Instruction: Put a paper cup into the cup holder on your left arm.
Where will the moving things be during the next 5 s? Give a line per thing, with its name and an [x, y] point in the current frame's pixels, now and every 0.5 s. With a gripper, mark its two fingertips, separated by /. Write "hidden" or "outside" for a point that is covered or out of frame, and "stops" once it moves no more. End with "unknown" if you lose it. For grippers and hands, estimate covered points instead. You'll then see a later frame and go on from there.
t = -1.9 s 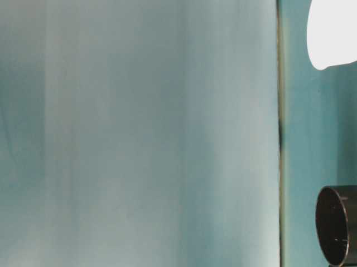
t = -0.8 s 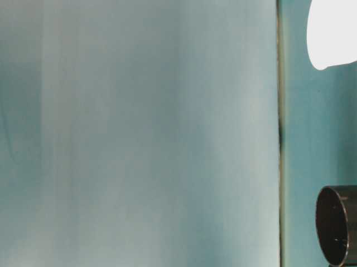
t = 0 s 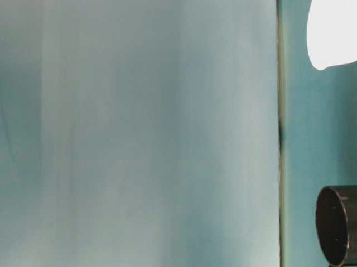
black metal cup holder: [340, 226] [340, 226] [340, 226] [340, 226] [335, 217] [321, 181] [317, 138] [327, 126] [328, 122] [334, 119] [337, 121]
left gripper: outside outside outside outside outside [311, 220]/[317, 226] [308, 176]/[314, 181] [324, 164]/[330, 169] [328, 160]/[334, 165] [340, 158]/[346, 163] [347, 161]/[353, 166]

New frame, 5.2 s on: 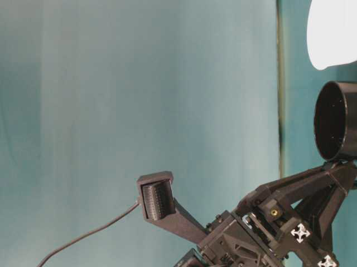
white paper cup: [334, 32] [334, 32] [334, 32] [334, 32] [334, 32] [334, 32] [334, 32] [334, 32] [334, 32] [334, 32] [324, 23]
left gripper: [351, 163]/[356, 168] [354, 163]/[356, 168] [353, 160]/[356, 166] [351, 158]/[356, 164] [340, 160]/[356, 169] [299, 206]/[328, 218] [287, 225]/[314, 240] [289, 230]/[315, 245] [290, 230]/[317, 246] [291, 230]/[318, 246] [294, 228]/[321, 243]
right gripper: outside outside outside outside outside outside [305, 31]/[302, 28] [319, 31]/[315, 28] [329, 31]/[326, 28] [330, 30]/[327, 28] [315, 15]/[312, 13]

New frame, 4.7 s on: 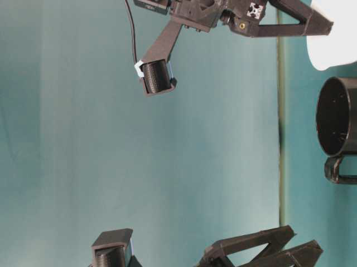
white paper cup: [334, 32] [318, 17] [235, 73] [275, 93] [310, 110] [318, 113] [325, 115] [325, 112] stops
left gripper: [293, 230]/[319, 245] [295, 227]/[322, 241] [295, 226]/[322, 240] [296, 227]/[321, 239] [297, 227]/[321, 238] [300, 226]/[325, 236] [303, 225]/[328, 235] [303, 224]/[328, 235] [303, 223]/[328, 233] stops
right gripper: [331, 28]/[329, 27] [305, 7]/[303, 5] [202, 65]/[201, 63] [249, 87]/[247, 85] [292, 105]/[289, 103] [303, 108]/[300, 105] [311, 109]/[308, 106] [308, 108]/[305, 105] [299, 109]/[295, 102] [291, 110]/[285, 100] [278, 105]/[273, 93]

